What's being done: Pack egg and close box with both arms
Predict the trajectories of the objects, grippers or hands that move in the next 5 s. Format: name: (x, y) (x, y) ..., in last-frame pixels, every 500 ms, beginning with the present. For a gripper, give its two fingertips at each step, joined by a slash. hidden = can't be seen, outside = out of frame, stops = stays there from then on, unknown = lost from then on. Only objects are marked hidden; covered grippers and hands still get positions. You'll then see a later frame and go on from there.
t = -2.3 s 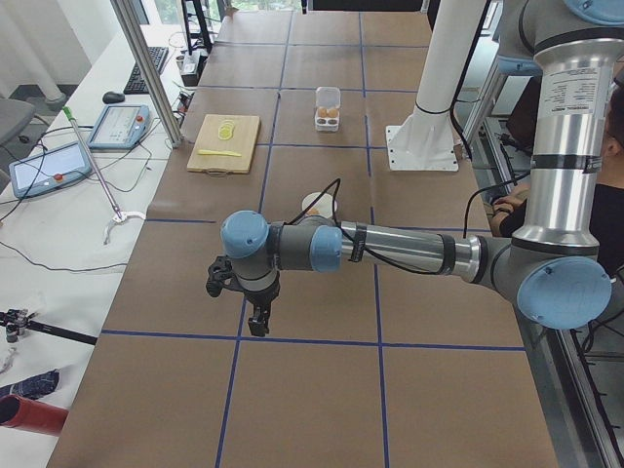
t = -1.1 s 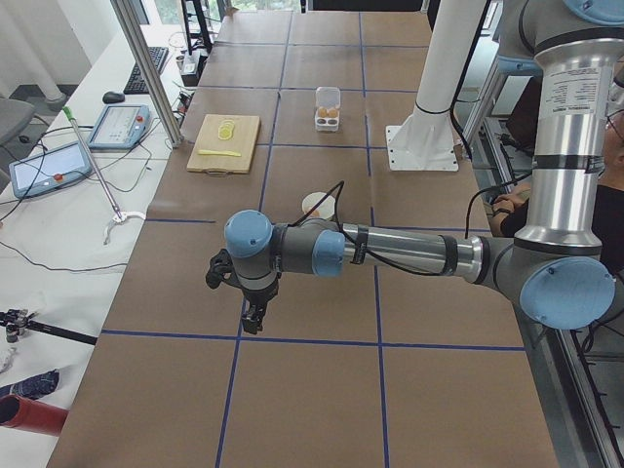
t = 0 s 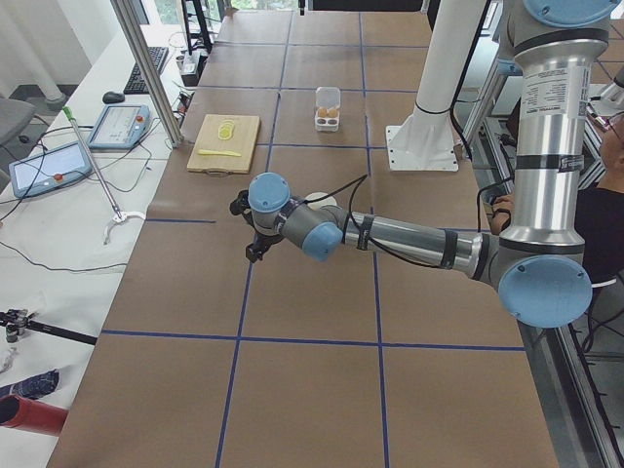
robot's left gripper: (260, 260)/(283, 239) (256, 255)/(282, 238) (266, 233)/(290, 221) (294, 211)/(313, 200) (307, 208)/(323, 196) (306, 202)/(323, 192) (306, 207)/(320, 199) (309, 211)/(322, 204) (309, 212)/(321, 205) stops

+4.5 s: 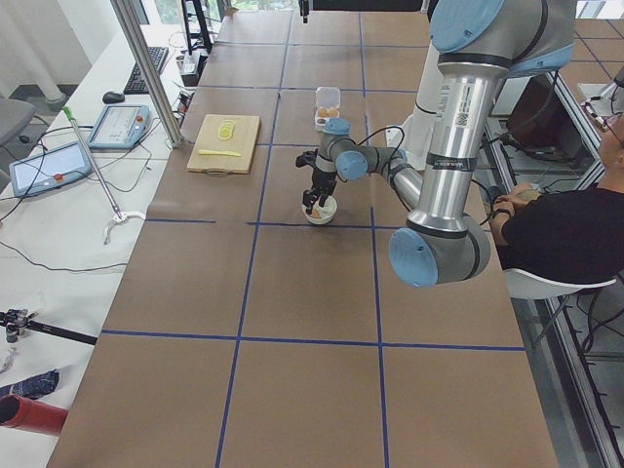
brown egg: (315, 213) (316, 213) (317, 213) (317, 213) (318, 211) (318, 200) (318, 172) (319, 144) (320, 132) (322, 122) (323, 114)
robot's left gripper: (309, 213)/(321, 207) (309, 215)/(320, 209) (309, 216)/(320, 210) (310, 216)/(320, 211) (311, 215)/(319, 211) (312, 205)/(320, 201) (312, 178)/(321, 173) (313, 149)/(320, 144) (320, 125)/(326, 118) (327, 118)/(332, 110) (328, 116)/(333, 108)

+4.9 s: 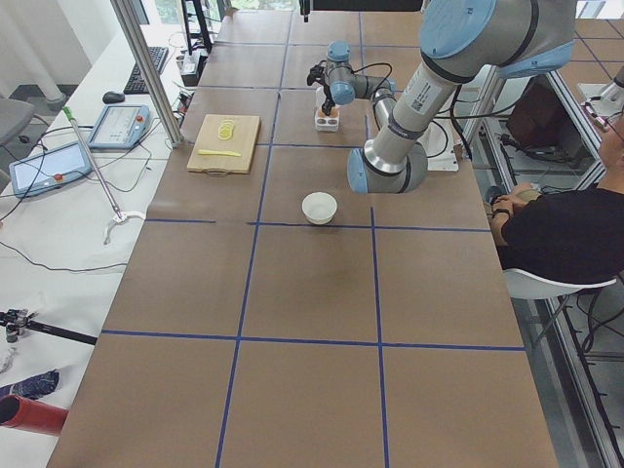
robot's left gripper: (328, 116)/(332, 108) (327, 118)/(334, 107) (326, 119)/(335, 105) (313, 125)/(323, 112) (286, 163)/(299, 150) (269, 212)/(287, 195) (259, 239)/(277, 219) (256, 243)/(275, 222) (255, 246)/(273, 225) (254, 284)/(272, 259) (260, 312)/(277, 283)
robot's right gripper: (307, 24)/(303, 17) (307, 24)/(304, 17) (308, 24)/(304, 17) (308, 24)/(305, 18) (308, 24)/(304, 17) (306, 27)/(305, 20) (313, 59)/(313, 53) (326, 97)/(328, 90) (322, 94)/(325, 88) (304, 56)/(305, 50) (297, 28)/(296, 22)

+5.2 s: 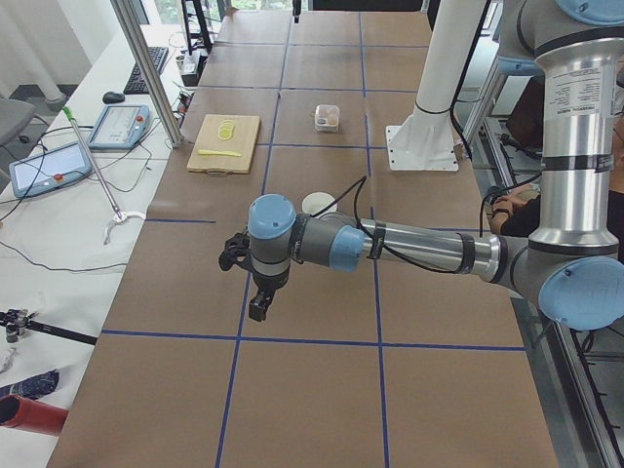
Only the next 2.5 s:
robot's left gripper: (264, 320)/(281, 290) (268, 331)/(282, 299) (268, 331)/(281, 298) (279, 329)/(286, 295) (281, 324)/(289, 290) (282, 324)/(289, 291)

